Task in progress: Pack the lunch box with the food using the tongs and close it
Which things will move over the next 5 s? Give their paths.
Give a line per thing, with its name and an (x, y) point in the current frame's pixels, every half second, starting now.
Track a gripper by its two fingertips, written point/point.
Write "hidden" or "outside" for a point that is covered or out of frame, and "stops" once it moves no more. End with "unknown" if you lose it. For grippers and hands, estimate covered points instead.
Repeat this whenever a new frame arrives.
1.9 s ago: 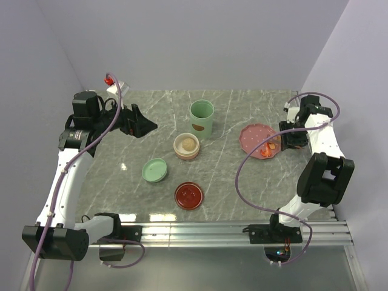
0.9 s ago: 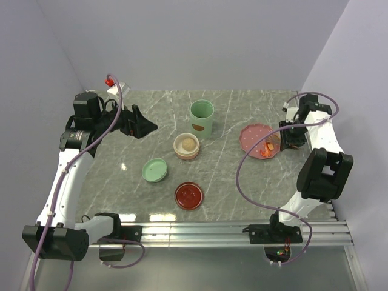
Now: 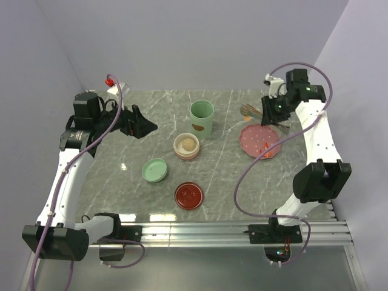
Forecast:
metal tongs: (265, 118) (232, 102) (223, 106) (234, 114) (276, 139) (280, 145) (281, 146) (280, 143) (273, 127) (254, 104) (233, 100)
orange food slice: (247, 118) (211, 101) (205, 108) hidden hidden hidden hidden hidden hidden hidden hidden
red-orange shrimp: (266, 151) (266, 151) (266, 151) (266, 151) (266, 151) (266, 151) (266, 151) (265, 149) (255, 131) (231, 103) (209, 101)
robot's right gripper: (262, 125)/(268, 123) (232, 107)/(237, 105) (222, 113)/(229, 109) (230, 119)/(238, 115) (274, 147)/(284, 145) (279, 153)/(288, 152) (279, 154)/(287, 153) (278, 153)/(284, 152) (277, 137)/(282, 137) (256, 111)/(260, 110) (229, 106)/(232, 105)

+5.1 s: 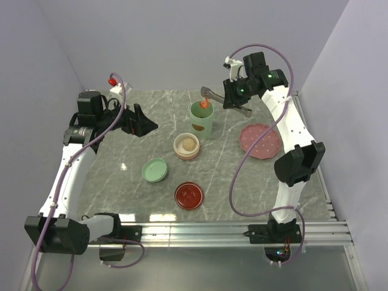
metal tongs: (226, 102) (225, 103) (249, 116) (274, 137) (269, 143) (268, 152) (269, 152) (271, 153) stops
red-orange shrimp: (204, 103) (200, 113) (202, 118) stops
robot's left gripper: (143, 119)/(157, 125) (143, 119)/(157, 125) (143, 119)/(157, 125) (143, 119)/(157, 125) (143, 118)/(157, 125) (142, 119)/(157, 126) (142, 120)/(157, 126) (142, 118)/(156, 125) (140, 119)/(155, 126) (137, 143)/(151, 154) (146, 150)/(156, 164)
robot's right gripper: (224, 107)/(227, 106) (218, 109)/(224, 106) (258, 118)/(266, 116) (271, 151)/(278, 149) (268, 148)/(276, 146) (267, 160)/(277, 156) (268, 159)/(281, 155) (268, 157)/(284, 151) (274, 119)/(294, 111) (241, 139)/(255, 128) (215, 169)/(219, 161)

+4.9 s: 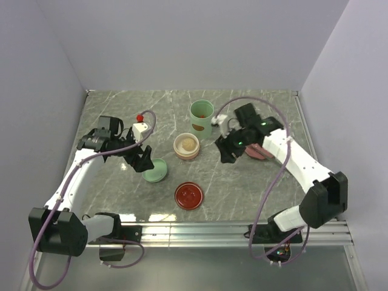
dark red round lid: (189, 196) (189, 196) (189, 196) (190, 193) (186, 181) (187, 182) (186, 179) (187, 175) (191, 164) (195, 155) (197, 151)
robot's left gripper: (143, 153)/(154, 167) (146, 134)/(158, 150) (147, 137)/(158, 152) (146, 142)/(156, 161) (158, 162)/(154, 186) (178, 164)/(171, 181) (182, 171)/(179, 179) (183, 170)/(181, 174) (186, 158)/(185, 164) (189, 150)/(188, 156) (192, 145)/(191, 151)
robot's right gripper: (222, 161)/(228, 152) (198, 183)/(200, 178) (197, 187)/(199, 183) (197, 186)/(197, 186) (189, 172)/(189, 172) (190, 174)/(190, 174) (188, 170)/(188, 170) (191, 151)/(196, 143) (228, 138)/(237, 121) (220, 167)/(224, 145) (204, 158)/(207, 140)

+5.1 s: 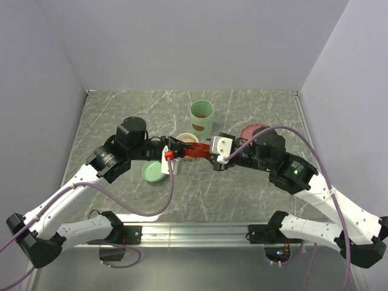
dark red round lid: (197, 150) (197, 144) (198, 128) (203, 107) (204, 105) (203, 105) (202, 105) (199, 108) (192, 114) (185, 123) (182, 137)
robot's left gripper: (192, 145)/(192, 151) (194, 140)/(194, 146) (189, 123)/(192, 133) (167, 101)/(176, 111) (180, 100)/(188, 109) (188, 104)/(194, 111) (194, 105)/(197, 109) (197, 105)/(197, 106) (194, 107)/(195, 108) (181, 123)/(182, 123) (180, 134)/(181, 134)
robot's right gripper: (203, 155)/(206, 139) (200, 146)/(201, 141) (200, 134)/(202, 128) (208, 109)/(211, 106) (202, 110)/(205, 109) (200, 108)/(203, 108) (199, 110)/(201, 109) (198, 111)/(200, 110) (199, 111)/(205, 110) (232, 114)/(242, 114) (247, 116)/(258, 116)

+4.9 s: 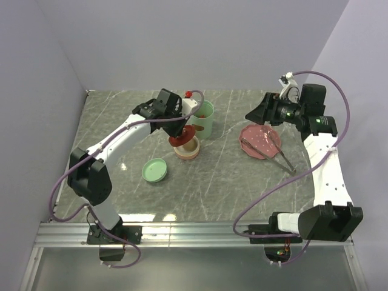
dark red round lid: (182, 136) (182, 140) (185, 142) (187, 145) (187, 148) (175, 146) (158, 138) (151, 134) stops
peach round lunch box bowl: (187, 146) (187, 146) (187, 146) (187, 148) (187, 150) (175, 149) (158, 141) (152, 137) stops
robot's left gripper: (180, 133)/(181, 134) (181, 137)/(182, 138) (186, 140)/(186, 141) (187, 143)/(188, 144) (188, 147)/(189, 148) (174, 145)/(175, 146) (154, 134)/(154, 135) (144, 129)/(149, 132) (142, 133)/(147, 136) (144, 132)/(150, 135) (149, 129)/(156, 133)
robot's right gripper: (246, 116)/(257, 116) (249, 118)/(260, 119) (248, 120)/(259, 121) (247, 123)/(256, 123) (247, 123)/(256, 124) (248, 123)/(257, 124) (248, 123)/(258, 124) (247, 124)/(257, 124) stops

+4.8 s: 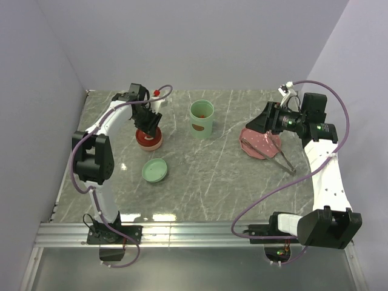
green round lid: (155, 170) (155, 170) (155, 170) hidden hidden hidden (184, 119) (188, 120) (189, 117) (187, 115) (186, 113)
robot's left gripper: (149, 133)/(155, 136) (149, 125)/(156, 130) (155, 159)/(161, 169) (152, 171)/(159, 186) (154, 169)/(160, 180) (159, 173)/(161, 175) (180, 133)/(181, 135) (187, 125)/(186, 125) (185, 118)/(184, 117) (183, 115)/(182, 114) (182, 113)/(181, 113)
robot's right gripper: (247, 125)/(256, 125) (232, 134)/(242, 129) (223, 136)/(233, 131) (226, 137)/(236, 133) (229, 137)/(240, 133) (230, 137)/(240, 133) (232, 123)/(241, 118) (220, 116)/(226, 107) (199, 114)/(202, 104) (188, 117)/(191, 105) (188, 110)/(188, 110)

